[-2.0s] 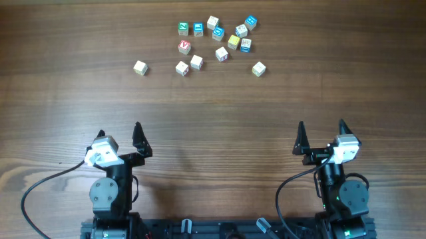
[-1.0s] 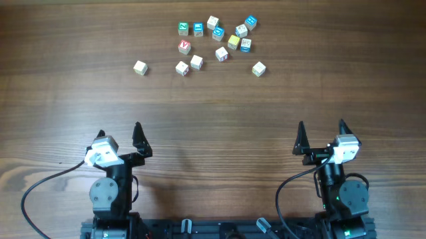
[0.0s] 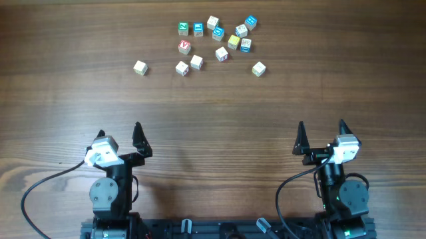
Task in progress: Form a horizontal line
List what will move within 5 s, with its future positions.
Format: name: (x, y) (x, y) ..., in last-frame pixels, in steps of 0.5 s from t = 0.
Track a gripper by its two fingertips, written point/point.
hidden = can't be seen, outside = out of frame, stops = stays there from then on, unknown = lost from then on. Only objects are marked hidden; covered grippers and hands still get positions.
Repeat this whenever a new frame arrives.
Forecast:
robot's left gripper: (104, 131)/(137, 124) (98, 123)/(135, 120) (49, 58)/(101, 50) (126, 48)/(156, 40) (150, 30)/(150, 30) (202, 66)/(202, 66) (178, 66)/(183, 65) (185, 69)/(204, 71) (192, 60)/(206, 62) (193, 60)/(205, 62) (195, 63)/(200, 64)

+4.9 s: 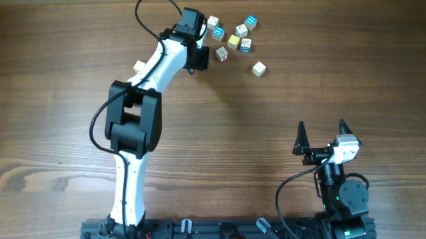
cream block with yellow side: (140, 68) hidden (140, 68) (140, 68) (140, 68) (140, 68) (140, 68) hidden hidden (140, 68) (142, 76)
robot's left gripper: (196, 62)/(202, 62) (172, 57)/(179, 57) (174, 102)/(180, 101) (192, 112)/(197, 110) (194, 110)/(199, 109) (190, 111)/(203, 110) (176, 110)/(206, 107) (155, 61)/(188, 52) (152, 50)/(152, 50) (131, 47)/(143, 41) (136, 70)/(146, 66)

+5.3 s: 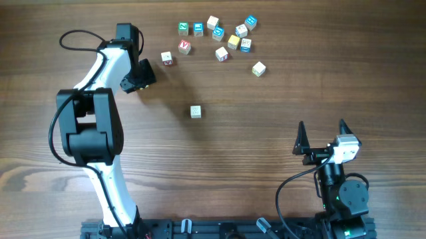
cream block with yellow side: (142, 83) (144, 82) (151, 82) (160, 96) (168, 114) hidden hidden hidden hidden hidden (166, 117)
robot's left gripper: (137, 88)/(151, 83) (140, 85)/(151, 81) (152, 87)/(159, 85) (167, 111)/(175, 110) (159, 115)/(174, 113) (159, 115)/(173, 113) (163, 113)/(168, 112) (161, 110)/(168, 108) (160, 115)/(168, 114) stops

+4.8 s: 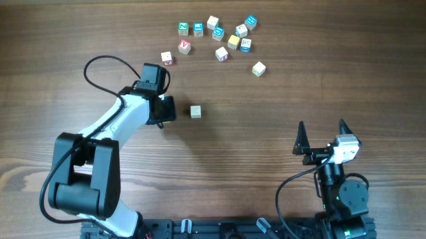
robot's left gripper: (158, 115)/(170, 114) (158, 116)/(169, 114) (157, 117)/(171, 114) (158, 116)/(169, 114) (159, 117)/(167, 115) (175, 103)/(182, 102) (189, 103)/(196, 103) (192, 105)/(198, 105) (183, 105)/(188, 105) (181, 109)/(186, 109) (176, 110)/(183, 109)

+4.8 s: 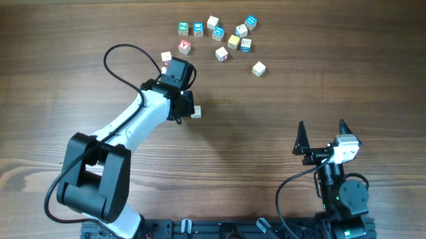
white block with red side: (167, 58) (167, 58) (167, 58) (167, 58) (167, 58) (167, 58) (167, 58) (167, 58) hidden (164, 70) (164, 86)
robot's left gripper: (176, 109)/(182, 108) (174, 112)/(185, 112) (159, 105)/(169, 103) (164, 109)/(167, 108) (175, 113)/(178, 112) (174, 111)/(177, 110) (155, 57)/(155, 57) (157, 52)/(170, 48) (163, 58)/(172, 56) (161, 70)/(166, 69) (152, 100)/(158, 98)

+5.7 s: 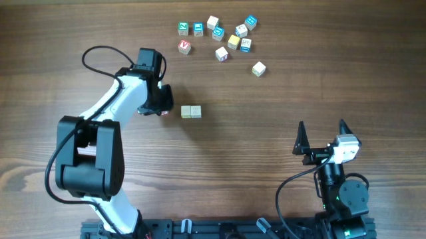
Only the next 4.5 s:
robot's left gripper: (157, 108)/(168, 106) (151, 109)/(175, 103) (154, 97)/(157, 97) (158, 90)/(158, 90) (163, 96)/(163, 96) (166, 99)/(166, 99) (166, 100)/(166, 100) (160, 87)/(160, 87) (140, 105)/(140, 105) (140, 107)/(140, 107)

